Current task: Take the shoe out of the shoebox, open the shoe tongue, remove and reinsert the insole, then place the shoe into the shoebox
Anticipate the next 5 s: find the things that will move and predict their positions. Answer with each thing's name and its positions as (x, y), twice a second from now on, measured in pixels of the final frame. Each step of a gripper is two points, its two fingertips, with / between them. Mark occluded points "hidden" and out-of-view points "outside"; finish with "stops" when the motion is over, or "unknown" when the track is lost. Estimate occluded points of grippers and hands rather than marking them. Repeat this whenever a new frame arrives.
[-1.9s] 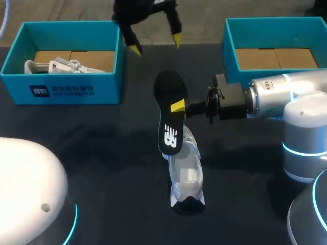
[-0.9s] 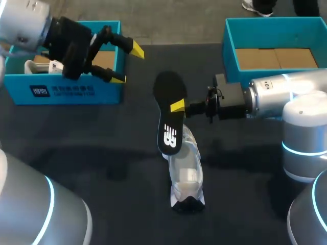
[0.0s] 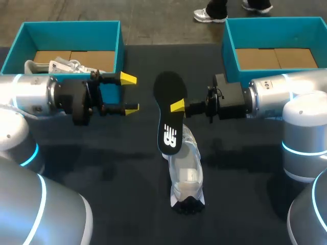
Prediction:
black insole with white logo: (170, 112) (170, 112) (170, 111) (170, 111) (170, 111) (170, 111) (169, 112) (161, 121) (154, 135) (153, 143) (149, 152)
robot's left gripper: (136, 83)/(139, 106) (153, 92)/(157, 109) (163, 95)/(165, 104) (168, 96)/(170, 101) (171, 95)/(172, 100) (173, 99)/(173, 100) (174, 99)/(174, 100) (164, 105)/(164, 106) (160, 124)/(160, 126) (159, 128)/(158, 129) (157, 137)/(156, 138)
robot's right gripper: (171, 110)/(171, 111) (171, 110)/(171, 111) (171, 110)/(171, 111) (171, 110)/(171, 111) (171, 110)/(171, 111) (171, 110)/(171, 111) (170, 108)/(172, 114) (188, 109)/(196, 125) (214, 120)/(223, 129) (221, 119)/(229, 128) (230, 138)/(234, 131)

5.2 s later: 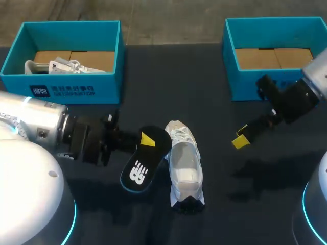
black insole with white logo: (146, 158) (146, 158) (150, 160) (153, 163) (155, 166) (162, 182) (169, 179) (171, 179) (172, 179) (174, 180) (175, 181)
robot's left gripper: (154, 146)/(154, 148) (153, 148)/(153, 150) (159, 155)/(159, 157) (162, 164)/(162, 166) (166, 166)/(165, 168) (172, 180)/(172, 182) (177, 176)/(177, 178) (178, 173)/(179, 175) (178, 174)/(178, 176) (182, 175)/(182, 177) (183, 176)/(183, 178)
robot's right gripper: (235, 146)/(239, 137) (236, 150)/(239, 138) (235, 170)/(235, 149) (236, 184)/(236, 159) (235, 190)/(233, 161) (233, 198)/(231, 169) (224, 197)/(222, 170) (216, 199)/(215, 172) (214, 197)/(212, 171) (214, 196)/(213, 170) (216, 196)/(216, 169)

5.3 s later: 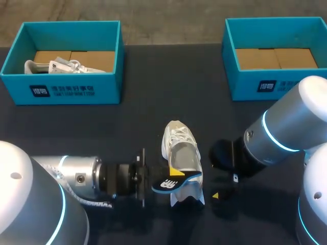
black insole with white logo: (176, 181) (178, 179) (180, 176) (182, 175) (183, 175) (183, 174) (185, 172) stops
robot's left gripper: (184, 176)/(184, 178) (185, 176)/(185, 178) (187, 173)/(187, 175) (188, 172)/(188, 174) (188, 172)/(188, 174) (187, 171)/(187, 173) (188, 169)/(188, 170) (188, 170)/(189, 171) (189, 168)/(189, 170) (189, 166)/(189, 171) (188, 167)/(188, 174)

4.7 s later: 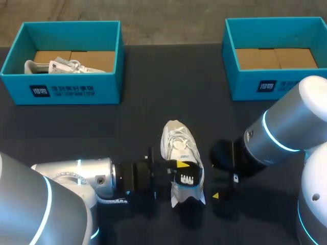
robot's left gripper: (188, 167)/(189, 172) (188, 166)/(189, 175) (189, 168)/(189, 179) (189, 170)/(189, 176) (190, 174)/(190, 176) (188, 173)/(188, 174) (189, 170)/(189, 172) (192, 169)/(192, 176) (192, 171)/(192, 180) (191, 177)/(191, 178) (189, 173)/(189, 175)

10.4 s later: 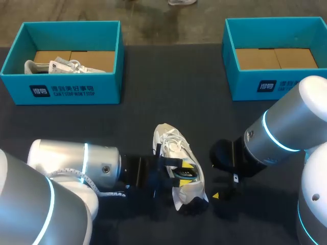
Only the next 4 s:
robot's left gripper: (192, 169)/(191, 179) (187, 170)/(185, 182) (174, 167)/(172, 176) (163, 167)/(163, 168) (162, 167)/(161, 167) (164, 173)/(164, 173) (172, 176)/(171, 176) (177, 178)/(177, 178) (177, 180)/(177, 180)
robot's right gripper: (216, 196)/(216, 169) (216, 196)/(216, 169) (216, 196)/(216, 169) (216, 196)/(216, 169) (216, 196)/(216, 169) (237, 194)/(233, 167) (262, 187)/(255, 161) (266, 187)/(259, 160) (266, 187)/(259, 160)

